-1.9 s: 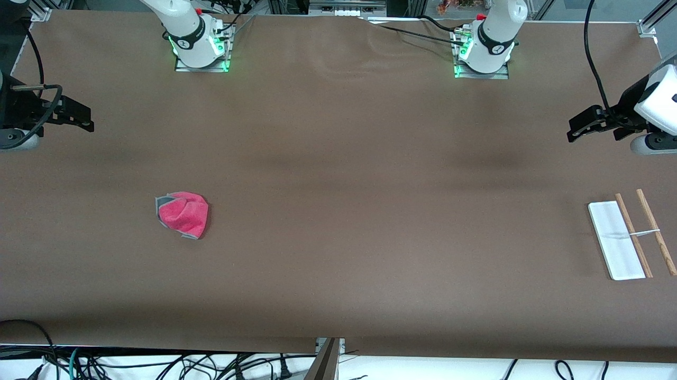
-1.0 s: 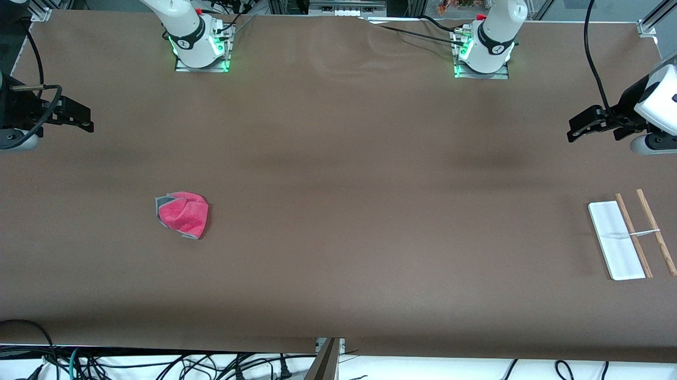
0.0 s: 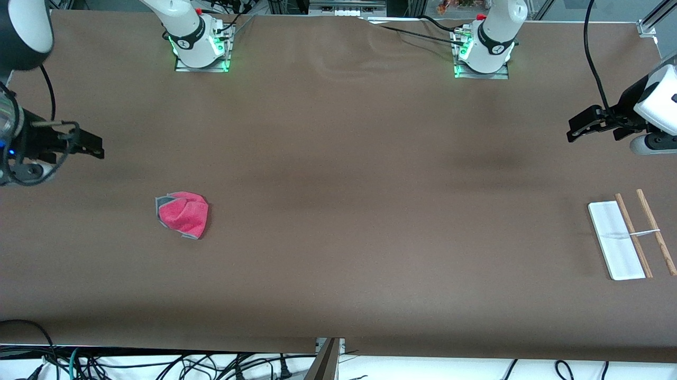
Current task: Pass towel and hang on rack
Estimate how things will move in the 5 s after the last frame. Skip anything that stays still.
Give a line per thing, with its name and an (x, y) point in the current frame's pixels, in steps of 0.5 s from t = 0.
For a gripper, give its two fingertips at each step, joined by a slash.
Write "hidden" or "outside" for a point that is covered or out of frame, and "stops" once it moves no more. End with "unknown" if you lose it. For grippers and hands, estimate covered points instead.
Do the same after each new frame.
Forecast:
pink and grey towel: (183, 214) (183, 214) (183, 214) (183, 214) (183, 214) (183, 214) (183, 214) (185, 214) (193, 219) (262, 215) (296, 200)
robot's left gripper: (569, 140)/(612, 138) (569, 140)/(612, 138) (569, 140)/(611, 138) (569, 140)/(611, 138) (569, 140)/(611, 138) (569, 140)/(611, 138) (569, 140)/(611, 138) (569, 140)/(611, 138) (575, 146)/(617, 143) (567, 152)/(609, 150) (550, 152)/(591, 154)
robot's right gripper: (55, 158)/(100, 154) (91, 195)/(130, 190) (125, 218)/(159, 213) (144, 217)/(174, 214) (145, 212)/(174, 209) (150, 209)/(175, 208) (158, 208)/(171, 207) (165, 210)/(166, 210) (187, 209)/(188, 209) (242, 191)/(243, 191) (306, 164)/(306, 163)

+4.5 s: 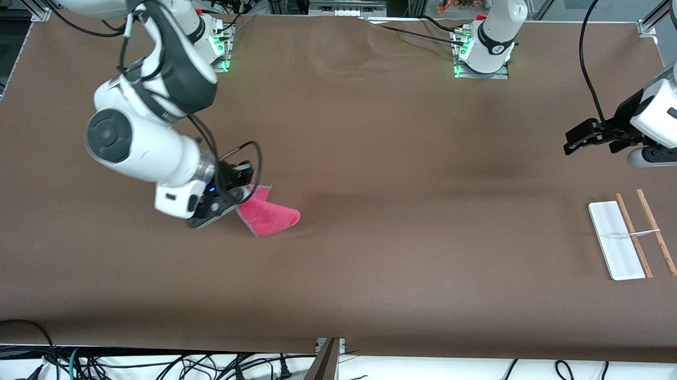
pink and grey towel: (266, 214) (297, 200) (329, 185) (351, 182) (361, 181) (356, 182) stops
robot's left gripper: (566, 152)/(608, 150) (549, 153)/(589, 155) (510, 163)/(534, 182) (461, 180)/(474, 209) (401, 196)/(409, 227) (383, 195)/(388, 227) (370, 194)/(373, 224) (346, 182)/(348, 212) (336, 177)/(338, 206) (336, 189)/(336, 199) (342, 198)/(342, 199)
robot's right gripper: (246, 189)/(246, 189) (308, 163)/(309, 163) (332, 155)/(333, 155) (347, 153)/(347, 153) (354, 152)/(355, 151) stops

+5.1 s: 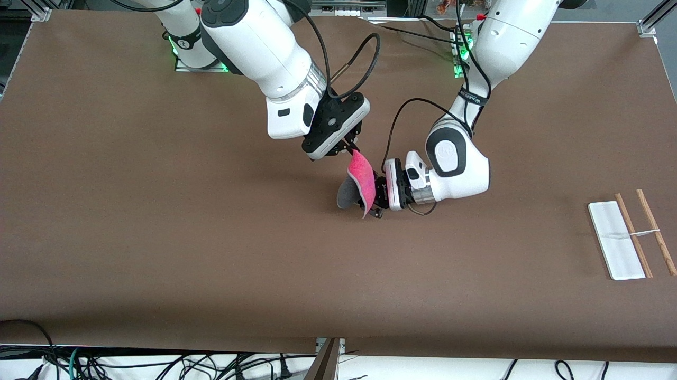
pink and grey towel: (358, 185) (344, 212) (385, 215) (484, 209) (563, 207) (600, 210) (616, 216) (632, 222) (639, 226) (635, 226) (632, 227)
robot's left gripper: (344, 200)/(344, 201) (349, 205)/(350, 206) (392, 206)/(392, 207) (494, 200)/(494, 201) (576, 195)/(576, 196) (618, 202)/(618, 203) (647, 214)/(648, 215) (668, 215)/(669, 216) outside outside outside
robot's right gripper: (353, 153)/(355, 152) (331, 163)/(356, 140) (279, 171)/(314, 146) (196, 181)/(234, 164) (47, 159)/(91, 158) (19, 134)/(67, 137) (28, 134)/(77, 135) (31, 135)/(79, 135) stops

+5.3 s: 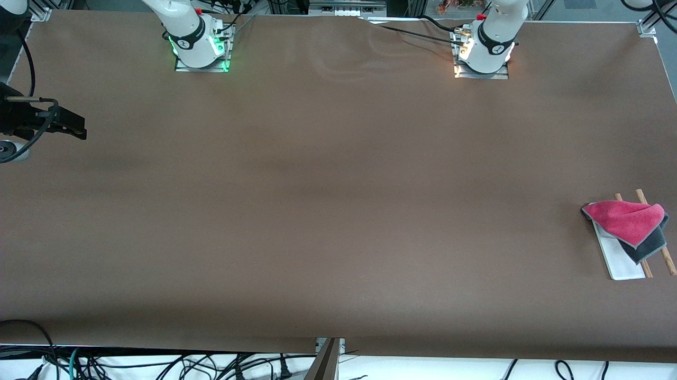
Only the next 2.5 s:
robot's left gripper: outside outside outside (635, 120)/outside (605, 123)/(649, 126) (597, 124)/(641, 125)

